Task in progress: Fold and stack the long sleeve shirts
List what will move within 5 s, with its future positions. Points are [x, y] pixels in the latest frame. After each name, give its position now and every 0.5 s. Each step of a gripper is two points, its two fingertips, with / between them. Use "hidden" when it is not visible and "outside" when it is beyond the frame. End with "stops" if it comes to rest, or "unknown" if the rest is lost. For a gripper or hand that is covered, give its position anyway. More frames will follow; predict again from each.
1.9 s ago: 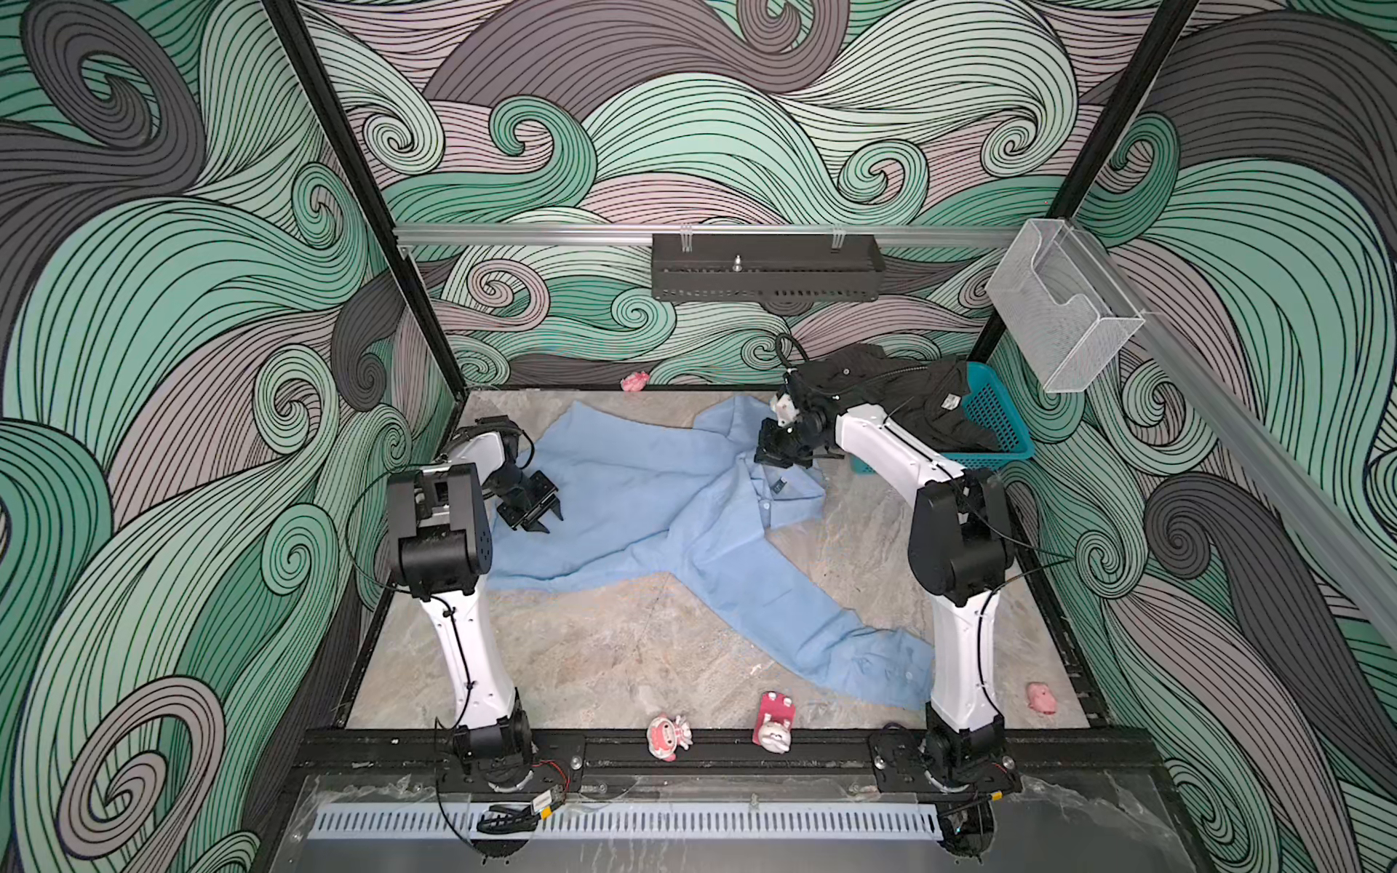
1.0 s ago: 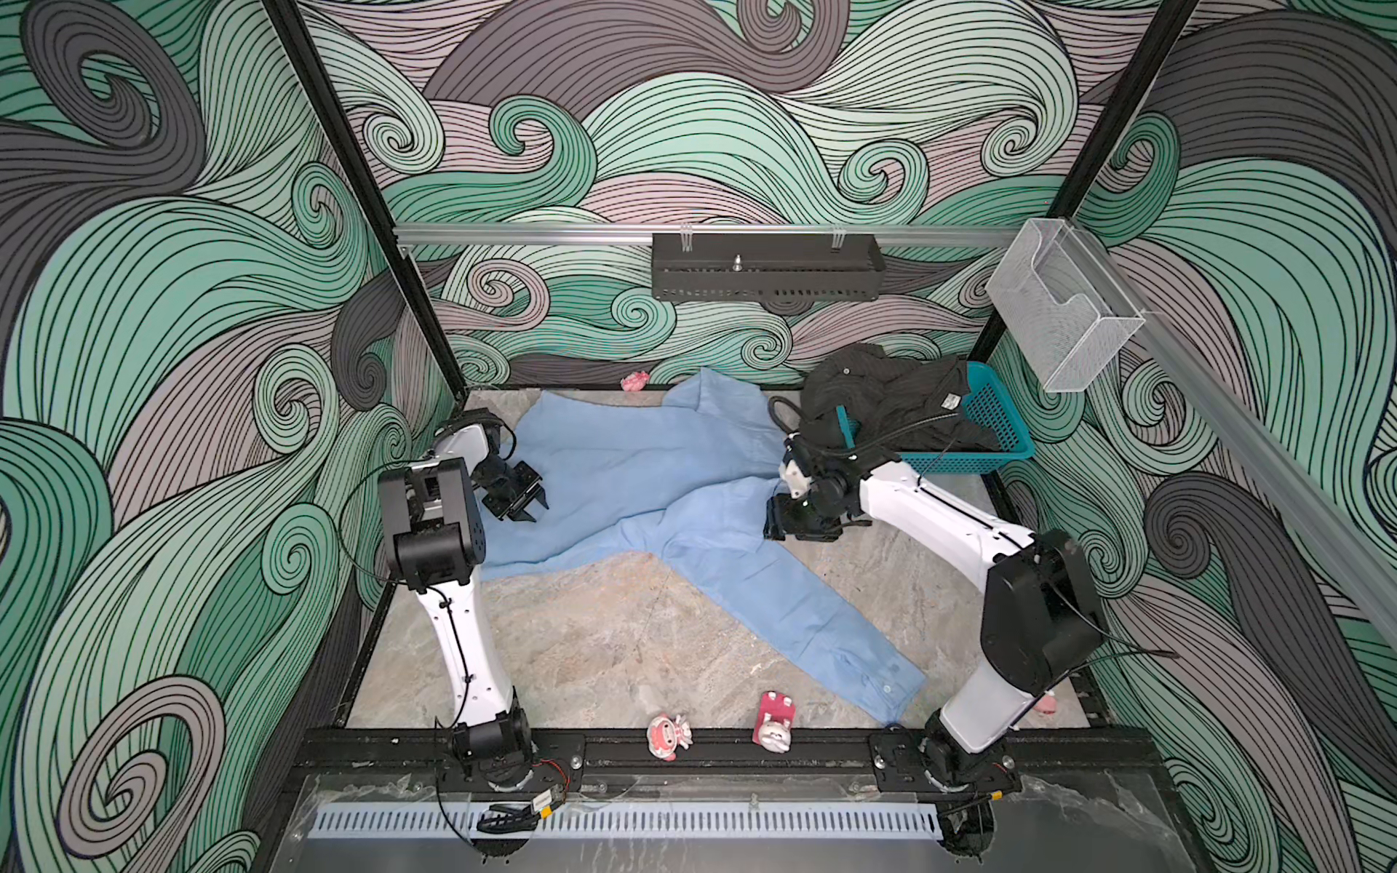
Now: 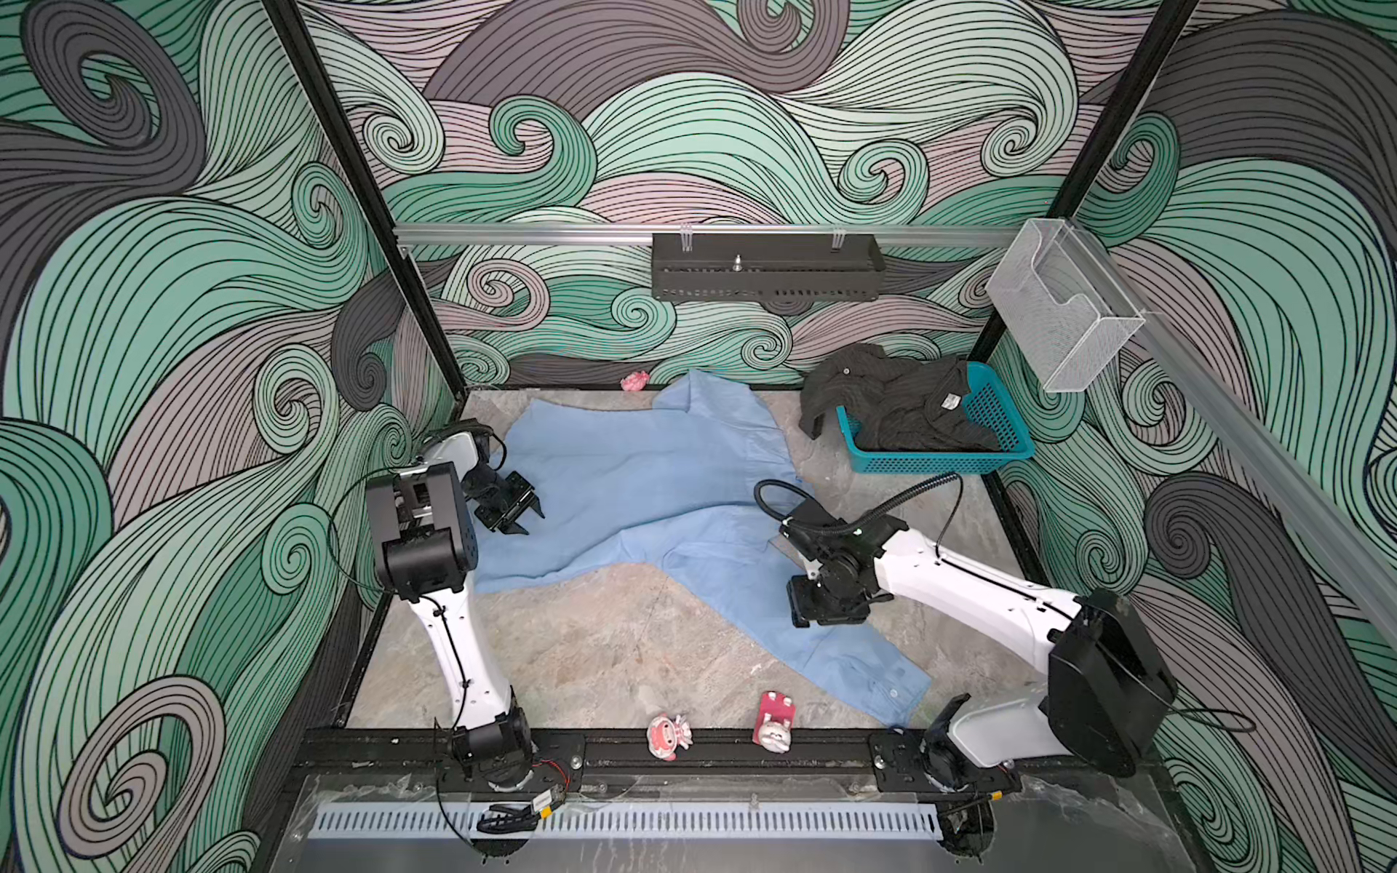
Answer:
light blue long sleeve shirt: [679, 519] [679, 519] [674, 518] [650, 513] [657, 526] [657, 526] [654, 525] [653, 524] [653, 524] [665, 526] [668, 526]
left gripper: [544, 517]/[528, 533] [541, 498]/[522, 522] [537, 492]/[515, 516] [537, 498]/[515, 522] [537, 498]/[515, 522] [548, 515]/[528, 537] [545, 522]/[525, 544] [542, 519]/[522, 542] [510, 506]/[489, 537] [504, 523]/[482, 560] [507, 569]/[484, 606]
right gripper: [794, 624]/[825, 622] [723, 589]/[751, 587] [725, 604]/[739, 607] [727, 624]/[736, 629] [736, 666]/[744, 672] [771, 557]/[797, 561] [779, 532]/[806, 536] [781, 507]/[812, 513] [760, 519]/[789, 524] [781, 519]/[810, 523] [787, 516]/[816, 519]

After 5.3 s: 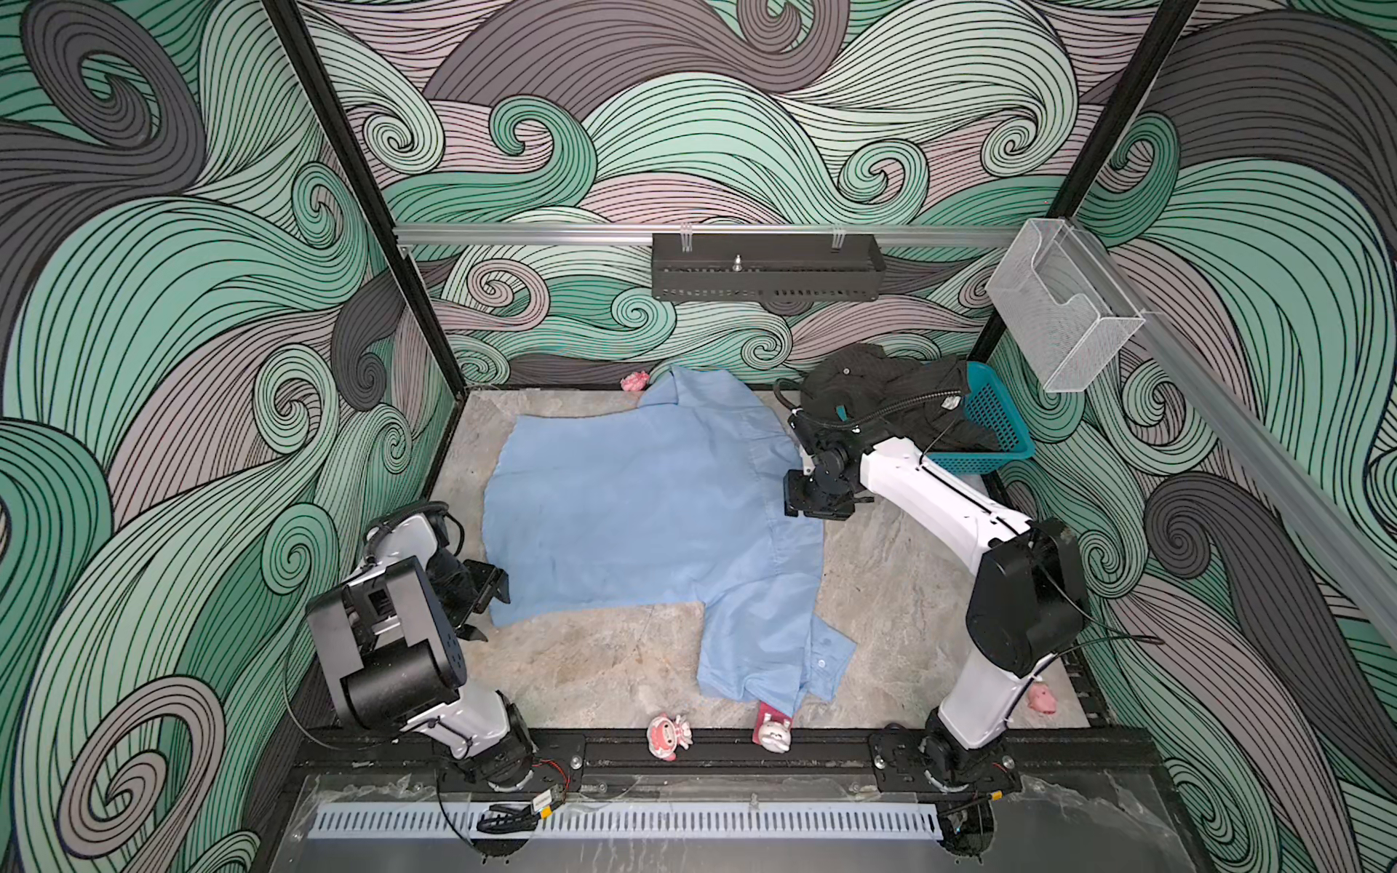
light blue long sleeve shirt: [668, 526] [669, 525] [670, 524] [670, 522] [668, 512] [663, 493] [659, 481] [659, 478] [659, 476] [659, 480] [664, 510]
left gripper: [509, 600]/[485, 637] [509, 590]/[499, 610] [504, 565]/[496, 578] [506, 561]/[497, 573] [503, 544]/[494, 554] [500, 516]/[492, 524] [510, 496]/[501, 505] [513, 493]/[501, 508] [511, 493]/[496, 515] [536, 516]/[519, 537] [545, 542]/[524, 564]
right gripper: [786, 515]/[816, 517] [791, 530]/[822, 535] [797, 567]/[830, 578] [798, 592]/[820, 598] [796, 580]/[809, 585] [788, 532]/[798, 539] [777, 501]/[787, 508] [769, 487]/[784, 497] [767, 475]/[788, 488] [776, 496]/[799, 505] [794, 538]/[819, 544]

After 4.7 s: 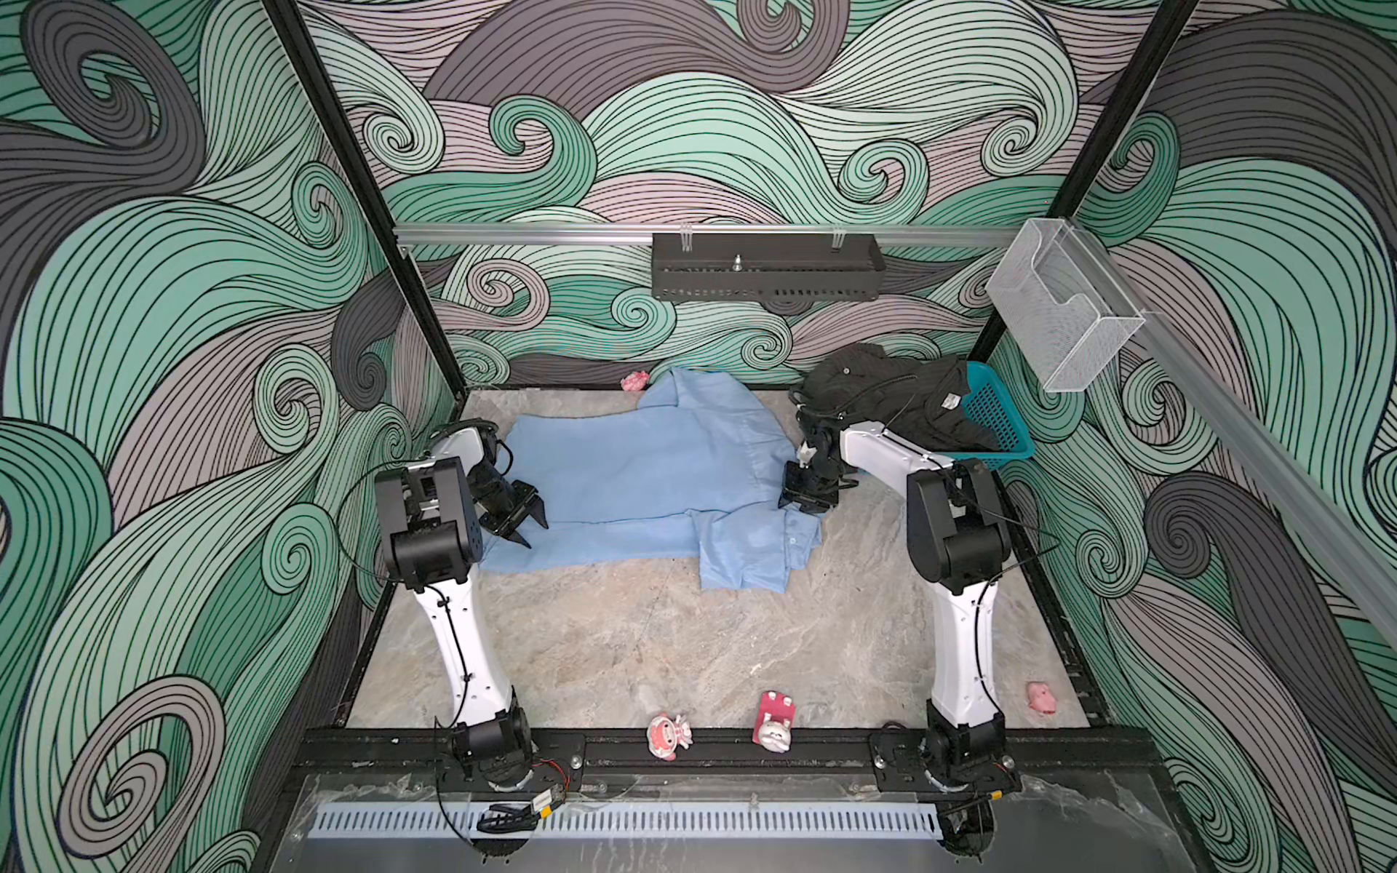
light blue long sleeve shirt: [659, 482] [668, 528] stops
left gripper: [548, 526]/[530, 548] [544, 552]/[520, 574] [655, 559]/[622, 565] [701, 602]/[682, 608] [749, 594]/[738, 598] [725, 527]/[716, 533] [688, 498]/[676, 508] [640, 494]/[623, 511] [602, 491]/[580, 512] [597, 488]/[575, 510] [610, 496]/[587, 516]
right gripper: [779, 506]/[803, 513] [803, 559]/[830, 565] [823, 530]/[851, 541] [824, 540]/[853, 549] [825, 546]/[853, 554] [827, 549]/[855, 559] [803, 563]/[827, 573] [762, 583]/[779, 594] [723, 589]/[733, 599] [690, 535]/[699, 540] [670, 493]/[686, 498]

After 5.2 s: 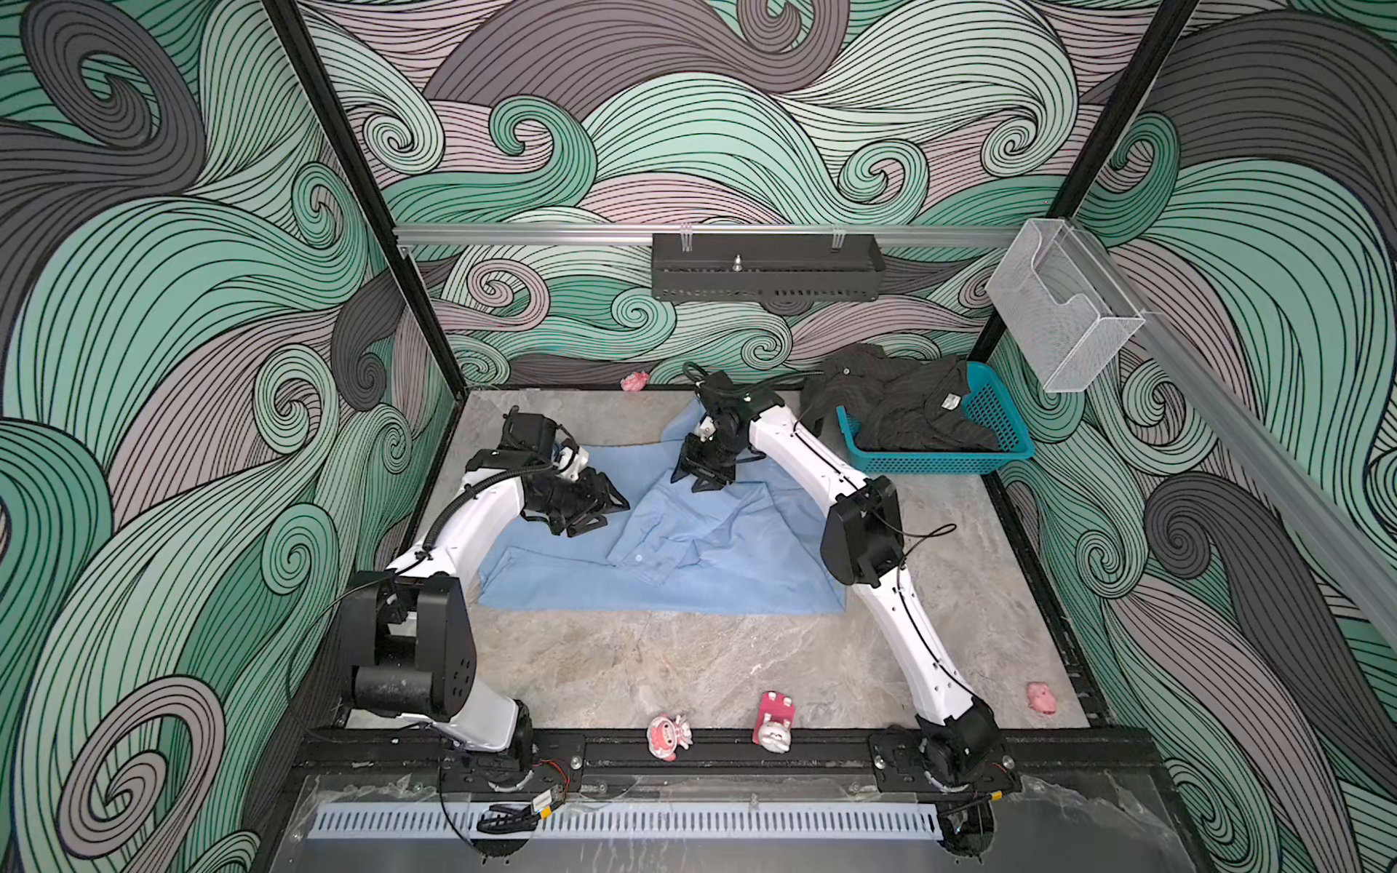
left gripper: [629, 506]/[605, 524] [645, 563]/[617, 581] [661, 567]/[642, 592] [656, 548]/[645, 563] [642, 498]/[633, 509] [591, 512]/[581, 523] [558, 535]/[549, 546] [534, 553]/[525, 562] [524, 564]/[516, 572] [522, 572]/[513, 579] [520, 577]/[508, 583]
right gripper: [670, 482]/[694, 491] [704, 476]/[734, 485] [748, 510]/[778, 518] [762, 532]/[790, 541] [777, 572]/[801, 578] [797, 586]/[812, 589] [807, 586]/[820, 589] [809, 585]/[822, 587] stops

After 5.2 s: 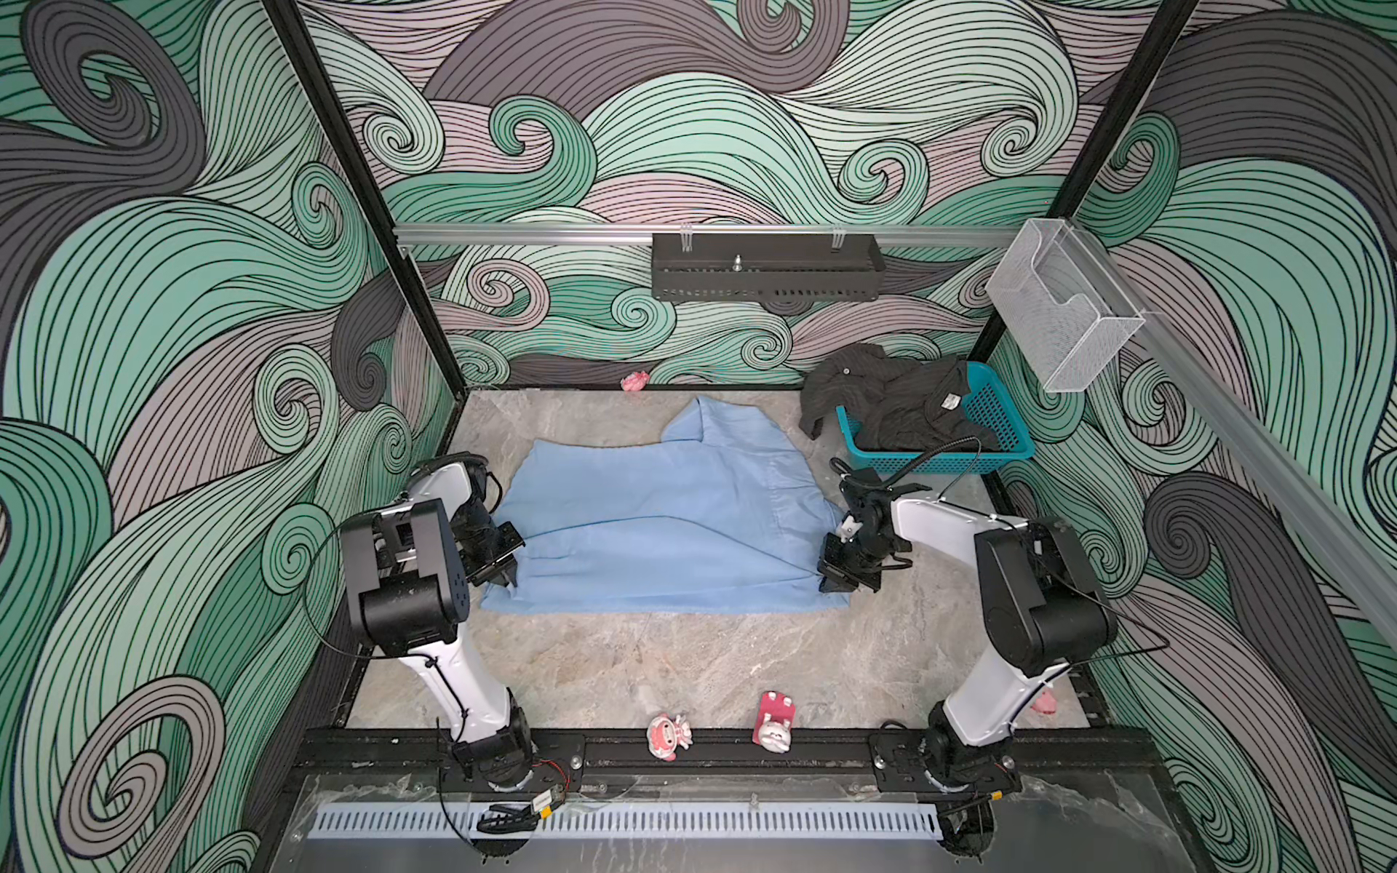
light blue long sleeve shirt: [670, 522] [670, 522] [670, 537] [668, 553] stops
left gripper: [520, 578]/[506, 585] [558, 529]/[532, 546] [575, 561]/[544, 578] [557, 500]/[526, 521] [528, 461]/[501, 483] [525, 467]/[508, 480] [523, 471]/[514, 478] [522, 471]/[516, 478] [523, 471]/[517, 478] [524, 474]/[517, 480] [523, 485]/[516, 491]
right gripper: [819, 589]/[834, 591] [781, 535]/[805, 541] [771, 560]/[795, 565] [767, 528]/[794, 532] [768, 463]/[794, 471] [767, 448]/[789, 455] [757, 439]/[778, 447] [755, 429]/[771, 436] [754, 419]/[766, 425] [757, 416]/[766, 420] [768, 442]/[776, 447]

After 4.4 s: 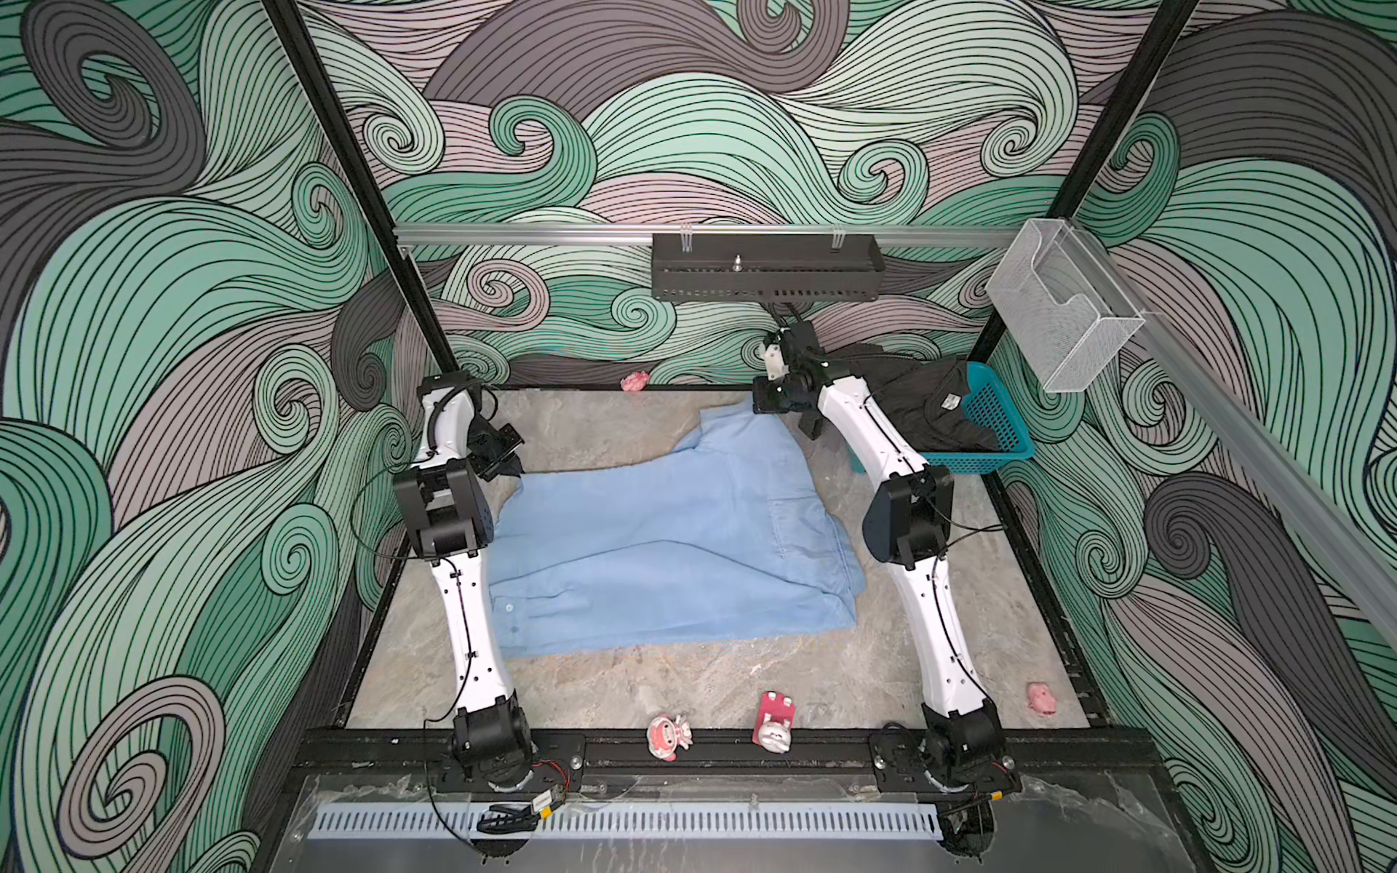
light blue long sleeve shirt: [674, 548] [676, 551] [677, 554] [679, 562] [679, 569] [679, 570] [679, 570] [680, 568] [683, 564] [680, 570] [677, 576]
left gripper: [524, 471]/[517, 478] [523, 483]/[516, 489] [522, 494]/[515, 500] [516, 519]/[509, 526] [513, 531]/[505, 538] [548, 525]/[529, 535] [574, 527]/[549, 539] [579, 542]/[555, 553] [583, 544]/[559, 557] [597, 534]/[573, 548] [611, 524]/[587, 539]
right gripper: [755, 410]/[764, 415] [766, 437]/[774, 441] [776, 463]/[784, 468] [783, 515]/[792, 517] [784, 542]/[794, 544] [772, 512]/[785, 519] [753, 484]/[768, 492] [733, 465]/[746, 467] [746, 438]/[755, 443] [764, 481]/[774, 487] [781, 524]/[792, 530]

